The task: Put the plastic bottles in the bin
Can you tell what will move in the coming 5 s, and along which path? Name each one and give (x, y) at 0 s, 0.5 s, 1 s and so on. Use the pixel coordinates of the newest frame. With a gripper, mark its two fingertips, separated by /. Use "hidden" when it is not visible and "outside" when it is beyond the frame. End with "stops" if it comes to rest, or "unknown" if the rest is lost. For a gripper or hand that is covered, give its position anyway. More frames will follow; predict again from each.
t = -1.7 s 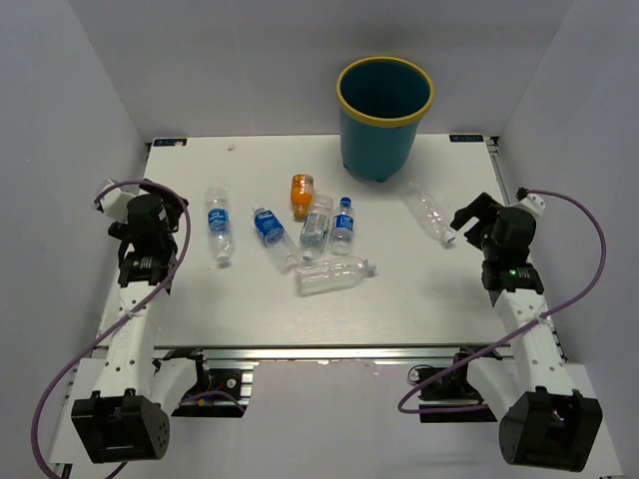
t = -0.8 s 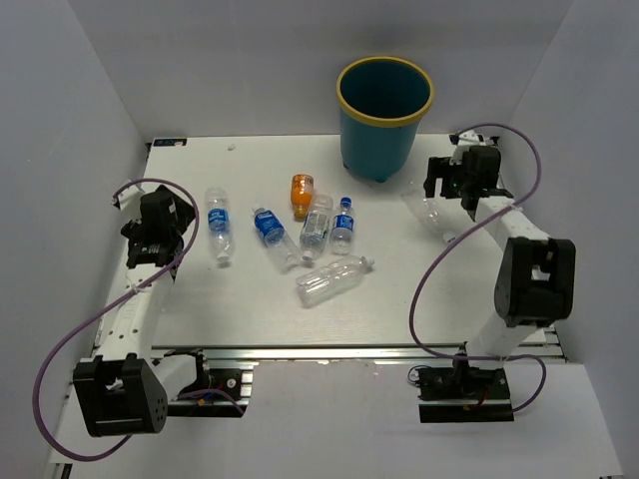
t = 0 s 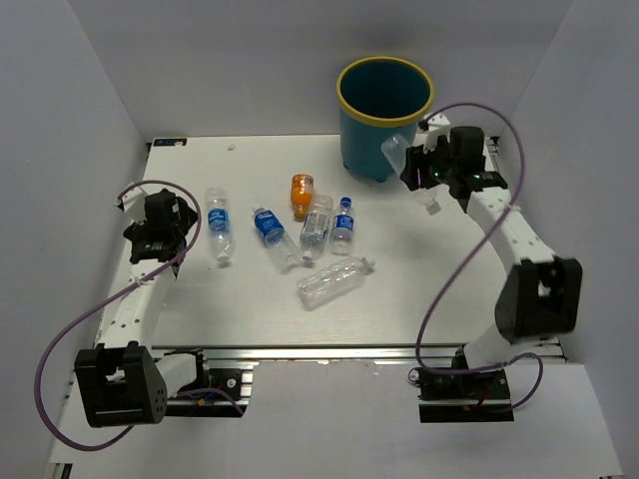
slim clear plastic bottle: (410, 173) (396, 56) (402, 89) (391, 105) (395, 114) (386, 111) hidden (396, 115) stops
blue-label bottle with white cap: (219, 226) (219, 226) (220, 226) (222, 216) (261, 180) (339, 220) (365, 149) (384, 86) hidden hidden hidden
robot's left gripper: (160, 238)/(183, 213) (168, 240)/(191, 216) (194, 239)/(217, 220) (213, 237)/(230, 224) (239, 206)/(258, 202) (323, 242)/(335, 256) (306, 219)/(331, 231) (257, 220)/(287, 215) (254, 233)/(281, 224) (261, 245)/(282, 237) (272, 227)/(291, 226)
robot's right gripper: (402, 176)/(420, 169) (388, 60)/(407, 52) (376, 71)/(402, 64) (383, 127)/(408, 113) (335, 218)/(345, 199) (331, 225)/(333, 202) (338, 184)/(350, 171) (377, 58)/(401, 51) (375, 76)/(407, 69) (400, 131)/(434, 117) (363, 203)/(377, 188)

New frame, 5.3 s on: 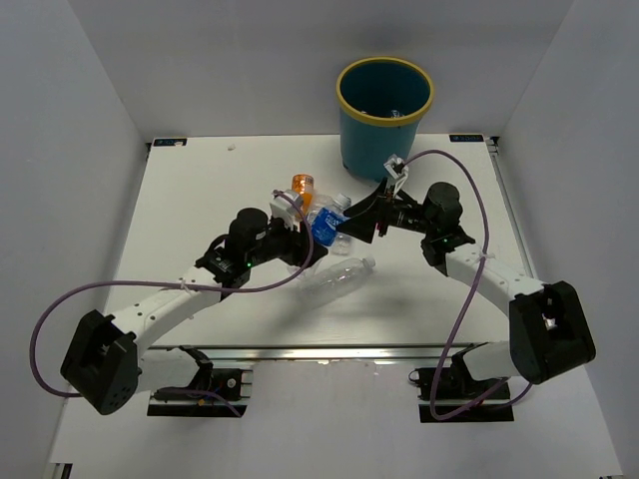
blue-label bottle with white cap: (321, 234) (331, 243) (350, 187) (378, 95) (375, 108) stops
large clear plastic bottle: (334, 282) (334, 282) (334, 282) (334, 282) (334, 282) (334, 275) (334, 264) (332, 255) (332, 252) (341, 172) (381, 77)
robot's left gripper: (312, 242)/(328, 251) (323, 246)/(338, 259) (306, 223)/(334, 235) (283, 220)/(312, 227) (299, 232)/(324, 244) (323, 265)/(344, 283) (324, 281)/(339, 293) (326, 259)/(341, 273) (320, 254)/(341, 271) (286, 233)/(318, 242) (224, 230)/(255, 219)
robot's right gripper: (335, 226)/(342, 212) (332, 220)/(337, 210) (339, 175)/(347, 170) (387, 28)/(401, 26) (366, 78)/(398, 73) (395, 65)/(433, 61) (396, 162)/(428, 158) (357, 217)/(376, 207) (350, 218)/(353, 217) (360, 148)/(369, 145) (401, 45)/(415, 45)

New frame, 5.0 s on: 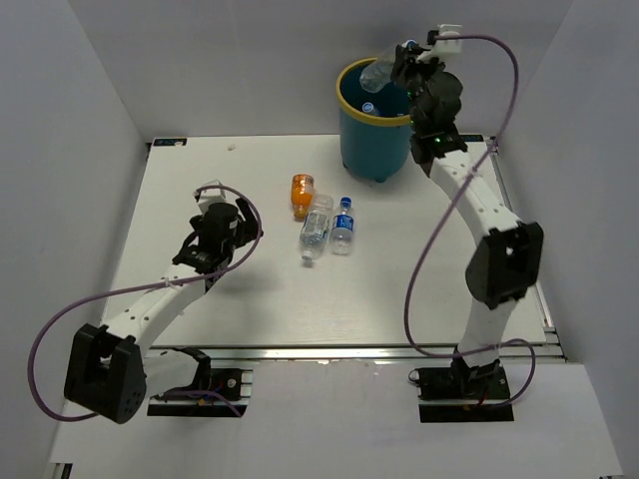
large clear plastic bottle: (384, 69) (372, 92) (376, 103) stops
small bottle with blue cap: (342, 227) (342, 227) (342, 227) (344, 226) (347, 204) (360, 115) (367, 98) (361, 97) stops
clear bottle with white label: (316, 229) (316, 229) (316, 229) (316, 229) (316, 229) (316, 229) (316, 229) (315, 229) (316, 230) (321, 225) (344, 168)
small orange bottle: (302, 196) (302, 196) (302, 196) (302, 196) (302, 196) (302, 196) (302, 196) (302, 196) (296, 196) (279, 200) (264, 212)
robot's right gripper: (400, 46)/(415, 46) (380, 71)/(415, 67) (340, 195)/(367, 191) (335, 220)/(357, 223) (341, 203)/(354, 204) (366, 68)/(384, 67) (358, 79)/(389, 78) (311, 194)/(339, 190) (300, 214)/(328, 213) (314, 214)/(332, 214) (317, 177)/(335, 172)

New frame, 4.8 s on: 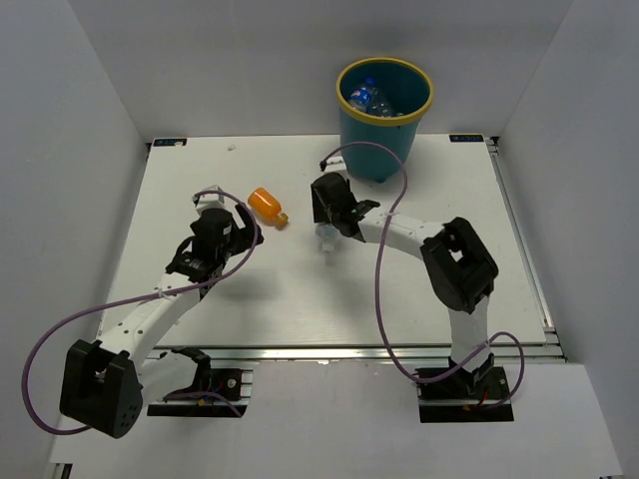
clear bottle with white label: (326, 217) (381, 61) (391, 91) (394, 95) stops
small orange bottle: (267, 207) (258, 222) (256, 248) (263, 266) (279, 279) (286, 287) (282, 276) (374, 91) stops
robot's left gripper: (228, 238)/(258, 227) (226, 241)/(255, 230) (224, 241)/(254, 229) (227, 243)/(256, 231) (212, 243)/(241, 226) (209, 245)/(237, 228) (209, 246)/(237, 229) stops
robot's right gripper: (318, 209)/(335, 206) (372, 52)/(395, 52) (372, 64)/(407, 62) (351, 145)/(380, 130) (306, 289)/(292, 258) (300, 294)/(281, 270) (297, 284)/(285, 263) (359, 108)/(384, 92) (375, 72)/(406, 64) (384, 77)/(417, 69) (413, 190)/(439, 198)

